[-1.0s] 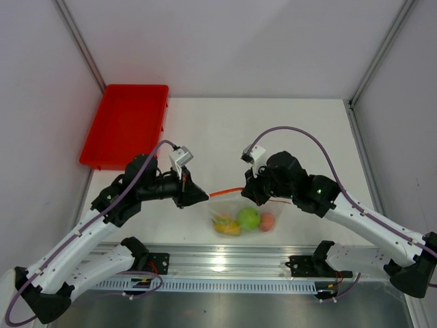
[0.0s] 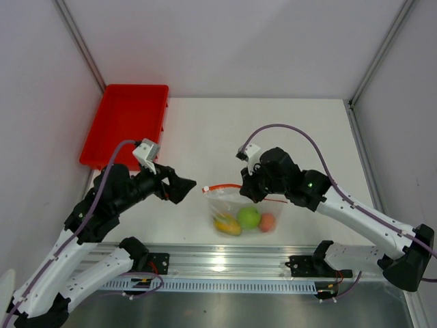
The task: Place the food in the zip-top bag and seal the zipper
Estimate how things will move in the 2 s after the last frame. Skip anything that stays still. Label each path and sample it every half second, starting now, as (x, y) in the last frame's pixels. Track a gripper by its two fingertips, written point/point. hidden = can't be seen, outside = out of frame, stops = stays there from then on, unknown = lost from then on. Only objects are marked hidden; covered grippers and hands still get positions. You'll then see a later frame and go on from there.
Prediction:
clear zip-top bag with orange zipper: (244, 210) (241, 194) (232, 165) (233, 157) (234, 157)
yellow-green mango: (227, 225) (225, 217) (214, 182) (211, 169) (211, 169)
green apple: (249, 218) (245, 211) (234, 176) (231, 166) (231, 165)
orange-pink peach: (266, 221) (264, 218) (249, 187) (244, 179) (244, 179)
robot's left gripper: (176, 170)/(195, 181) (172, 177)/(192, 186) (174, 186)/(192, 196) (176, 187)/(193, 197) (182, 189)/(199, 198)
robot's right gripper: (240, 192)/(240, 192) (238, 167)/(238, 167) (232, 142)/(232, 142) (234, 138)/(235, 137) (233, 125)/(250, 117)

